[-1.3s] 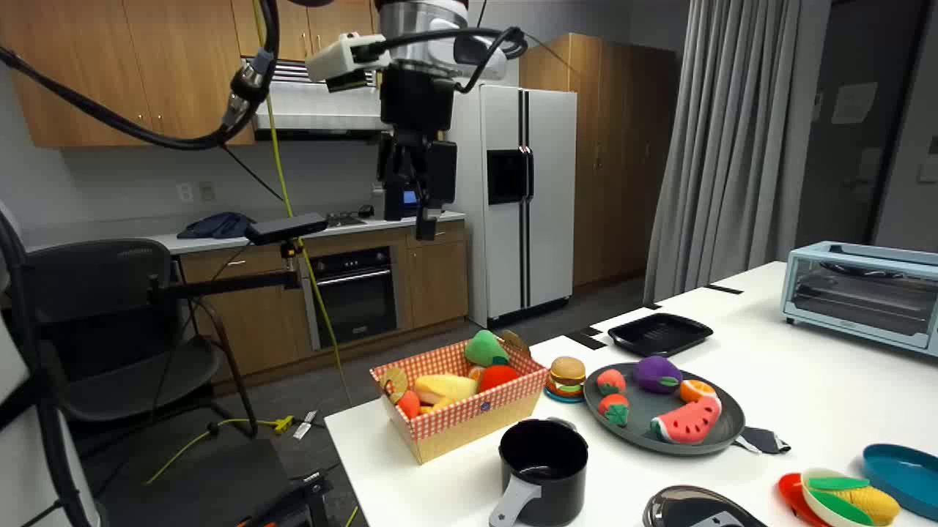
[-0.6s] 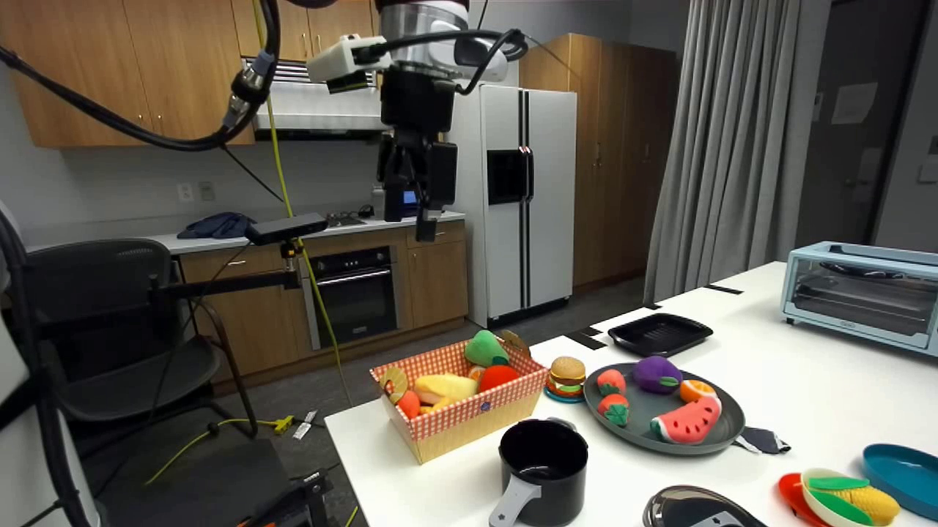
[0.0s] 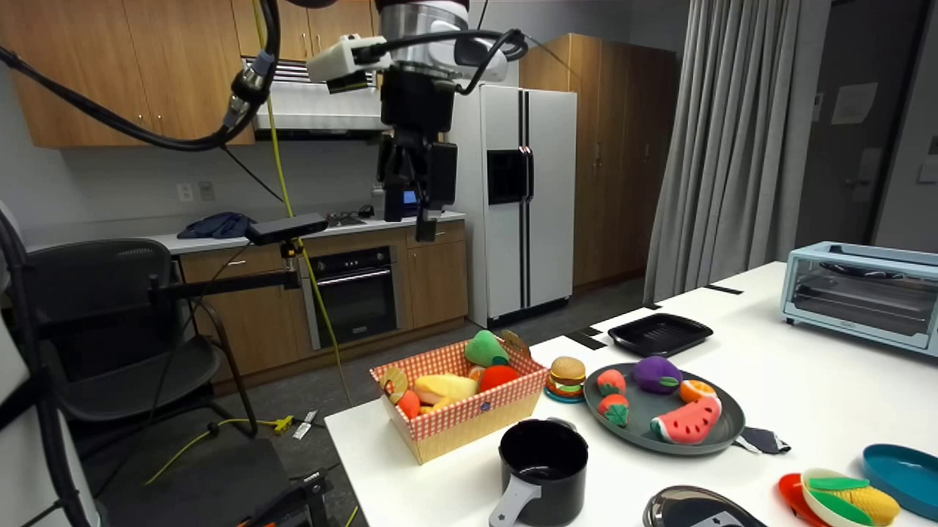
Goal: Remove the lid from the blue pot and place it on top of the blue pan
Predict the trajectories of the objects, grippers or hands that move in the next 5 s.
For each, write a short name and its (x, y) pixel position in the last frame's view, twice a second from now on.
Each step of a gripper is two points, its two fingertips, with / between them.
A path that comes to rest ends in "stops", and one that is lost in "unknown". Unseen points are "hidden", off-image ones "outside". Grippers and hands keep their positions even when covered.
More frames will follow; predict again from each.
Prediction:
gripper: (426, 240)/(396, 223) (426, 240)/(396, 223) (426, 240)/(396, 223) (426, 240)/(396, 223) (428, 242)/(398, 225) (471, 257)/(438, 237) (547, 296)/(508, 272) (606, 339)/(563, 310) (643, 377)/(597, 345) (706, 401)/(649, 360) (735, 442)/(671, 392)

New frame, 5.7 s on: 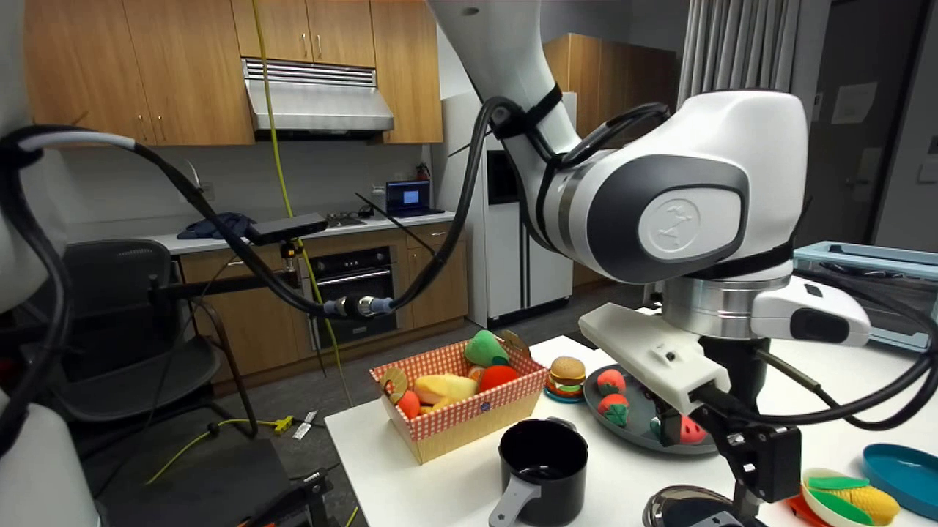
glass pot lid with grey handle: (709, 526) (709, 526) (709, 526) (709, 526) (710, 526) (716, 526) (723, 526) (719, 510) (716, 460) (719, 385) (740, 333)
gripper: (742, 512)/(672, 447) outside/(672, 474) outside/(664, 476) (752, 524)/(681, 462) outside/(682, 474) outside/(696, 495) outside outside/(735, 521) (729, 443)/(716, 434) (722, 343)/(711, 338) (753, 327)/(742, 322)

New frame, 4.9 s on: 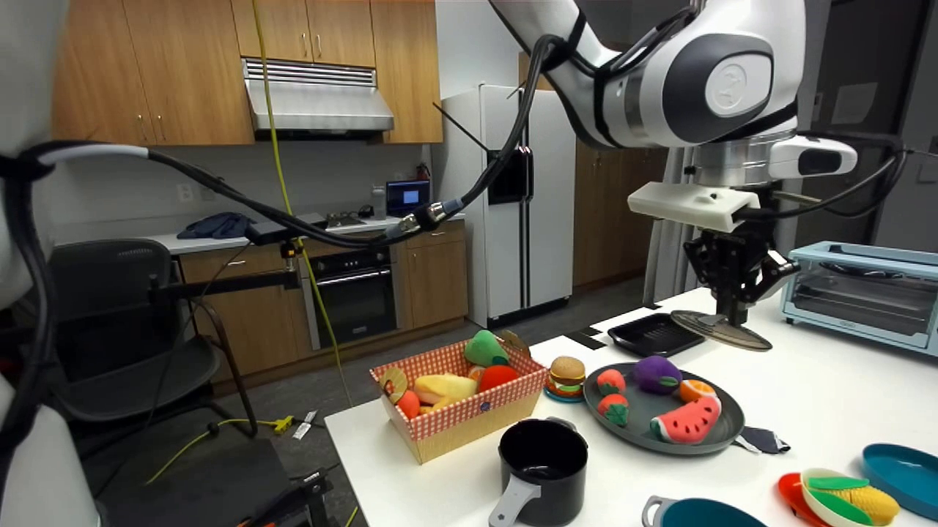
glass pot lid with grey handle: (721, 329) (793, 341) (852, 349) (889, 351) (927, 352) (936, 357) (936, 361) (915, 432) (898, 487) stops
gripper: (739, 324)/(729, 320) (807, 338)/(796, 333) (886, 340)/(874, 334) (929, 330)/(916, 325) outside outside outside outside outside outside/(931, 319) (895, 331)/(826, 302)

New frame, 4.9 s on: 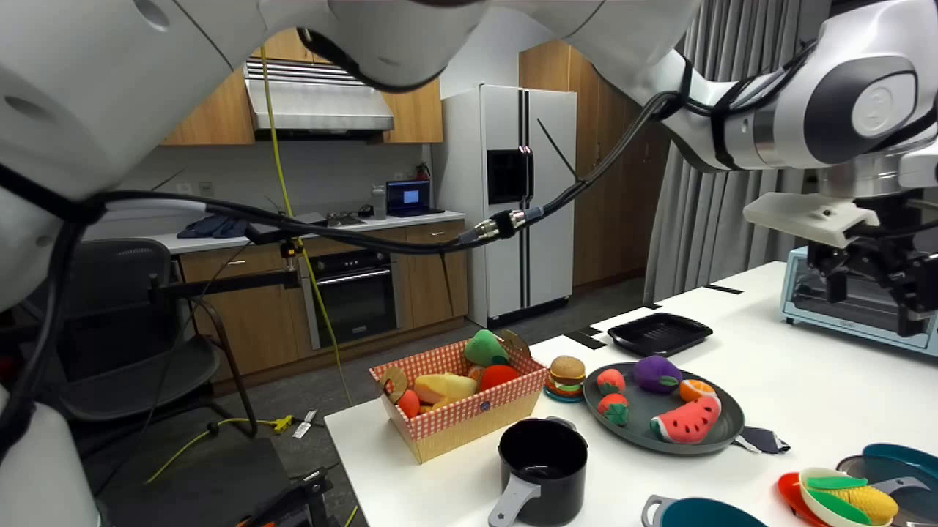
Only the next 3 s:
gripper: (910, 334)/(840, 304) (828, 329)/(758, 306) (751, 353)/(675, 333) (646, 376)/(571, 359) (511, 352)/(455, 333) (497, 312)/(446, 298) (497, 311)/(447, 297)

